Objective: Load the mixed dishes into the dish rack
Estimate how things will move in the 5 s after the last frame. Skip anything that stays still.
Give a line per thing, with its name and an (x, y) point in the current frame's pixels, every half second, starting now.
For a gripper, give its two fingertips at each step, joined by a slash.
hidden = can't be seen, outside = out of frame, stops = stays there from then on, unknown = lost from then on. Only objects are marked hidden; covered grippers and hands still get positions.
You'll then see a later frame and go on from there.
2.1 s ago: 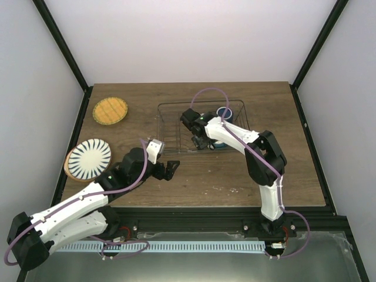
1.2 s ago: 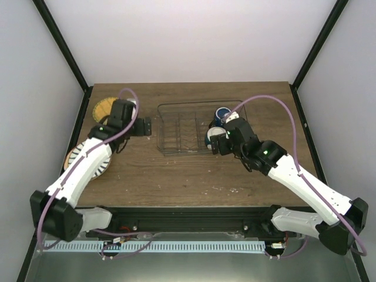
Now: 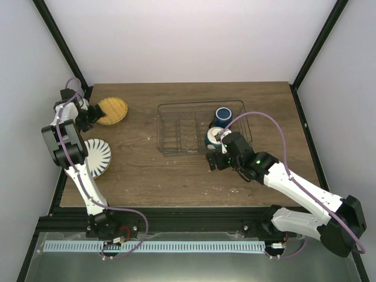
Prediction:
yellow woven plate: (110, 111) (111, 110) (114, 108) (118, 92) (121, 72) (164, 84) hidden hidden hidden hidden (187, 119)
robot's left gripper: (92, 126)/(105, 115) (98, 122)/(107, 111) (103, 120)/(106, 116) (105, 116)/(106, 115) (108, 76)/(109, 75) (162, 85)/(162, 85) (177, 111)/(177, 112) (183, 111)/(183, 111) (187, 113)/(187, 113) (188, 109)/(189, 122) (176, 91)/(185, 112)
robot's right gripper: (206, 157)/(227, 149) (208, 158)/(228, 151) (209, 159)/(230, 152) (209, 159)/(230, 152) (209, 159)/(230, 153) (219, 152)/(242, 149) (228, 145)/(252, 145) stops

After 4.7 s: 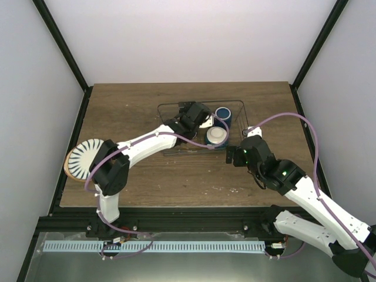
white plate with blue stripes: (89, 159) (89, 159) (89, 159) (89, 159) (89, 159) (89, 159) (89, 159) (96, 158) (102, 155) (110, 147) (118, 138)
robot's left gripper: (187, 102)/(189, 123) (142, 80)/(166, 96) (87, 142)/(114, 142) (108, 155)/(131, 151) (99, 158)/(120, 153) (107, 158)/(117, 156) (110, 157)/(111, 157) (116, 154)/(117, 155) (121, 149)/(122, 149) (130, 148)/(130, 148) (135, 145)/(136, 145)
robot's right gripper: (227, 146)/(251, 146) (221, 146)/(245, 144) (202, 148)/(224, 141) (202, 147)/(224, 141) (204, 151)/(225, 144) (204, 151)/(225, 144) (203, 152)/(225, 145) (203, 152)/(224, 145) (202, 153)/(223, 145) (202, 153)/(223, 146) (213, 152)/(235, 147)

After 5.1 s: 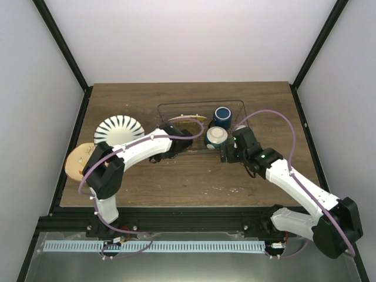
white plate with blue stripes: (119, 136) (139, 140) (166, 146) (190, 153) (198, 156) (199, 156) (200, 155) stops
robot's left gripper: (140, 146)/(141, 146) (157, 154)/(157, 155) (179, 165)/(179, 165) (200, 173)/(200, 173) (208, 176)/(208, 177) (209, 177)/(209, 177) (208, 175)/(208, 176) stops
robot's right gripper: (221, 149)/(243, 147) (224, 133)/(244, 132) (218, 126)/(229, 123) (208, 138)/(216, 135) (207, 142)/(215, 140) (207, 144)/(217, 142) (207, 145)/(218, 143) (207, 145)/(218, 143) (208, 145)/(218, 143) (211, 142)/(216, 141) (213, 141)/(215, 141)

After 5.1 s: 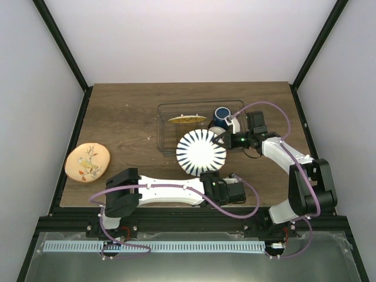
robot's left gripper: (210, 173)/(210, 174) (209, 172)/(209, 173) (208, 169)/(209, 172) (208, 168)/(209, 172) (208, 169)/(209, 172) (207, 168)/(208, 169) (204, 159)/(206, 171) (203, 159)/(206, 180) (202, 167)/(209, 190) (137, 119)/(164, 132) (157, 109)/(179, 117)
robot's right gripper: (212, 141)/(214, 141) (212, 140)/(213, 140) (211, 138)/(212, 138) (210, 138)/(211, 138) (209, 137)/(210, 137) (210, 135)/(211, 135) (209, 136)/(209, 136) (207, 139)/(207, 139) (207, 138)/(208, 138) (212, 137)/(213, 137) (217, 137)/(218, 136)

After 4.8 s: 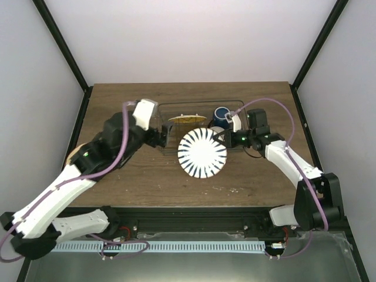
white plate with blue stripes: (202, 153) (207, 149) (204, 141) (203, 132) (201, 122) (199, 122) (194, 126) (190, 127) (188, 131) (188, 133) (189, 134)
robot's left gripper: (150, 113)/(174, 123) (153, 107)/(174, 113) (156, 112)/(176, 119) (154, 112)/(174, 119) (151, 111)/(171, 117) stops
robot's right gripper: (214, 137)/(215, 137) (219, 134)/(221, 134) (217, 128)/(218, 127) (216, 119)/(217, 118) (214, 104)/(215, 103) (208, 109)/(209, 107) (202, 119)/(203, 118) (200, 121)/(201, 120) (196, 126)/(196, 124) (195, 126)/(195, 124) (191, 137)/(194, 118)

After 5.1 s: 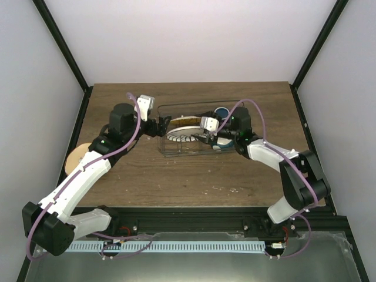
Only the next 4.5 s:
beige plate with bird pattern: (88, 162) (88, 162) (88, 162) (88, 162) (88, 162) (87, 162) (87, 162) (90, 158) (94, 153) (94, 137)
robot's left gripper: (151, 111)/(171, 117) (111, 119)/(132, 113) (78, 143)/(97, 130) (89, 160)/(105, 146) (102, 150)/(116, 147) (101, 158)/(111, 159) (101, 163)/(106, 164) (102, 164)/(102, 164) (110, 156)/(111, 156) (108, 141)/(109, 141)
robot's right gripper: (191, 135)/(195, 116) (195, 113)/(209, 96) (198, 132)/(214, 121) (197, 137)/(211, 128) (197, 139)/(210, 131) (198, 140)/(211, 132) (197, 142)/(211, 134) (198, 142)/(211, 134) (198, 142)/(211, 134) (197, 145)/(210, 137)

